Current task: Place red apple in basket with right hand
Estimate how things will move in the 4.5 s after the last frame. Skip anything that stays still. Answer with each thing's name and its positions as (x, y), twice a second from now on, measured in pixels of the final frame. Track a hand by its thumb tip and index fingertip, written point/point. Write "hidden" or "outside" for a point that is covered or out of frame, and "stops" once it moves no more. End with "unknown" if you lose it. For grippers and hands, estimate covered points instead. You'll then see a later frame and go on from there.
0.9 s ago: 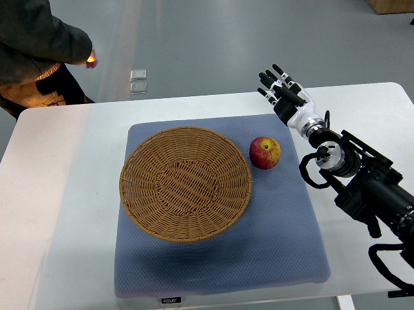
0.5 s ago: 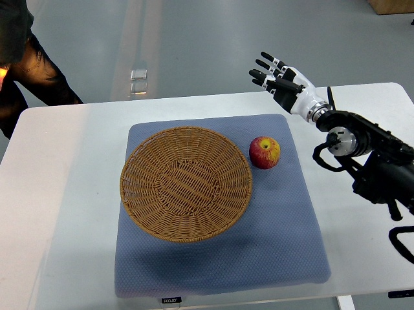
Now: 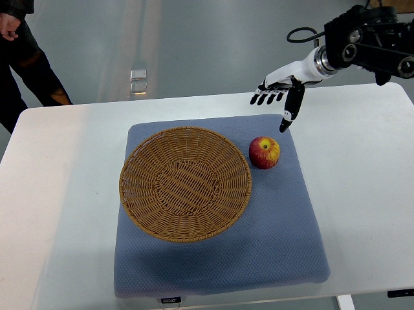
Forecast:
red apple: (265, 153) (265, 153) (255, 134) (245, 114) (235, 95) (185, 142) (174, 170) (181, 176) stops
black and white five-fingered robot hand: (282, 130)/(252, 103) (271, 148)/(241, 123) (264, 134)/(235, 108) (257, 120)/(229, 93) (250, 106)/(223, 78) (199, 152)/(171, 125) (187, 179)/(161, 154) (187, 157)/(162, 128) (177, 110)/(153, 72) (251, 45)/(238, 15)
human hand: (16, 36)/(12, 39) (10, 20)/(5, 23) outside outside outside outside outside outside outside outside

